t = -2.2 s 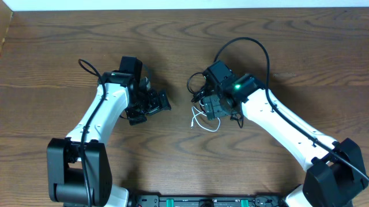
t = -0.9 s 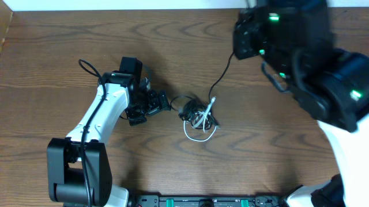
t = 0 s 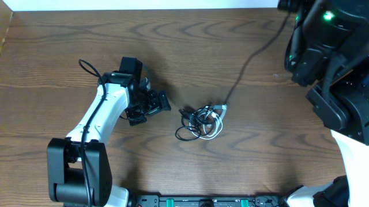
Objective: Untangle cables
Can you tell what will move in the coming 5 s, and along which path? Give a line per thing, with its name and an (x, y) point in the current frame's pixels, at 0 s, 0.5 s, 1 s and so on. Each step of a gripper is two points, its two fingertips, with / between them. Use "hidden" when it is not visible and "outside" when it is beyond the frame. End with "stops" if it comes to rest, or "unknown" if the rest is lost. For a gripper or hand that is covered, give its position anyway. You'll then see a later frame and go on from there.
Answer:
coiled black cable: (195, 122) (198, 122) (198, 122) (198, 122) (198, 122) (198, 122) (198, 122) (198, 122) (198, 122) (198, 120) (202, 108)
loose black USB cable: (242, 75) (251, 101) (258, 91) (261, 92) (259, 86) (259, 85) (259, 85) (259, 85) (259, 85) (257, 83) (247, 76)
robot's right gripper: outside (291, 24)/(291, 24) (293, 40)/(301, 41) (251, 59)/(284, 58) (213, 91)/(239, 82) (222, 107)/(250, 92) (208, 131)/(222, 122) (205, 136)/(211, 131) (210, 131)/(211, 130) (210, 125)/(210, 125) (215, 82)/(215, 82)

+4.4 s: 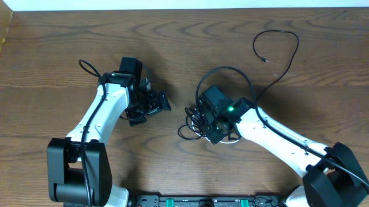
white cable: (216, 127) (216, 123) (215, 119) (214, 118) (217, 120) (225, 116) (231, 113) (225, 111) (233, 112) stops
coiled black cable: (198, 122) (201, 110) (205, 102) (205, 98) (201, 88) (187, 76) (179, 69) stops
loose black USB cable: (259, 85) (249, 78) (239, 72) (234, 69) (245, 70) (255, 68) (261, 67) (235, 62) (236, 76) (228, 78) (228, 78)
robot's right gripper: (212, 131)/(212, 131) (209, 87)/(209, 87) (213, 73)/(213, 73) (201, 65)/(201, 65) (232, 64)/(232, 64) (244, 42)/(244, 42) (286, 44)/(286, 44) (222, 54)/(222, 54) (217, 75)/(225, 73) (243, 62)/(275, 62) (254, 75)/(271, 76)

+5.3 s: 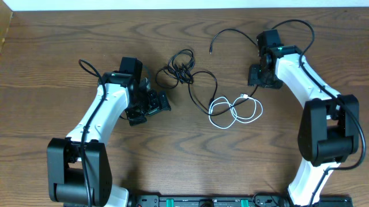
white cable: (234, 112) (234, 112) (234, 112) (230, 110) (230, 107) (226, 106) (224, 108) stops
loose black USB cable: (228, 78) (228, 78) (227, 78) (230, 79) (265, 60) (262, 63) (267, 76) (278, 93) (279, 100) (279, 97) (278, 95)
robot's right gripper: (253, 82)/(268, 84) (252, 77)/(266, 79) (258, 79)/(259, 79) (265, 69)/(265, 69) (294, 11)/(294, 11) outside (306, 6)/(306, 6) (317, 43)/(323, 46) (275, 59)/(307, 70) (249, 92)/(277, 101) (250, 118)/(269, 133)

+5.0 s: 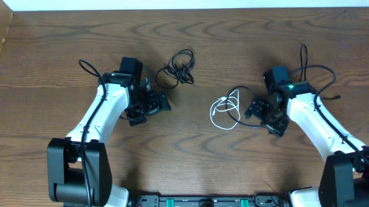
loose black USB cable: (278, 95) (278, 95) (278, 95) (275, 91) (264, 78) (251, 62) (237, 57) (218, 55) (209, 60) (219, 60) (233, 60)
robot's right gripper: (249, 117)/(268, 131) (254, 122)/(266, 136) (257, 121)/(266, 131) (260, 125)/(260, 125) (249, 81)/(249, 81) (254, 29)/(254, 29) (244, 19)/(244, 19) (211, 23)/(211, 23) (199, 33)/(199, 33) (212, 31)/(212, 31) (243, 33)/(243, 33)

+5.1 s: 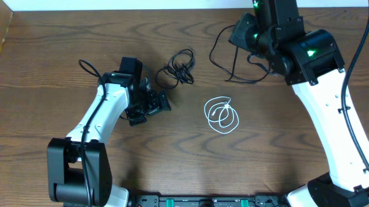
loose black USB cable: (236, 60) (285, 52) (313, 68) (285, 88) (273, 97) (272, 98) (272, 98) (272, 96) (271, 94) (268, 90) (262, 81)
robot's left gripper: (147, 120)/(170, 109) (147, 120)/(170, 109) (147, 120)/(170, 109) (147, 118)/(170, 107) (146, 123)/(169, 110) (143, 123)/(166, 110) (142, 124)/(166, 111) (142, 124)/(166, 111) (142, 124)/(165, 112) (158, 121)/(179, 113) (158, 91)/(181, 92)
robot's right gripper: (241, 29)/(241, 29) (320, 22)/(320, 22) (322, 35)/(322, 35) (307, 43)/(307, 43) (281, 55)/(309, 66) (256, 89)/(281, 99) (256, 105)/(266, 109) (261, 105)/(272, 109) (261, 108)/(261, 108) (266, 72)/(266, 72) (275, 36)/(275, 36)

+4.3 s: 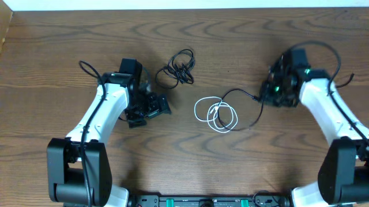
loose black USB cable: (271, 93) (265, 85) (258, 76) (252, 68) (250, 70) (246, 74) (240, 79) (250, 83) (255, 86) (260, 89) (265, 92)
robot's left gripper: (147, 123)/(171, 113) (160, 107)/(181, 103) (173, 83)/(196, 88) (198, 74)/(225, 83) (230, 60)/(257, 72) (246, 62)/(251, 64) (243, 66)/(244, 67) (260, 83)/(261, 84) (264, 90)/(265, 91) (263, 90)/(264, 90) (249, 73)/(269, 90)
robot's right gripper: (261, 98)/(261, 98) (281, 40)/(281, 40) (262, 39)/(262, 39) (256, 40)/(256, 40) (256, 43)/(256, 43) (256, 47)/(256, 47) (264, 46)/(285, 60) (261, 35)/(283, 50) (266, 47)/(273, 52) (269, 51)/(269, 51) (277, 49)/(277, 49)

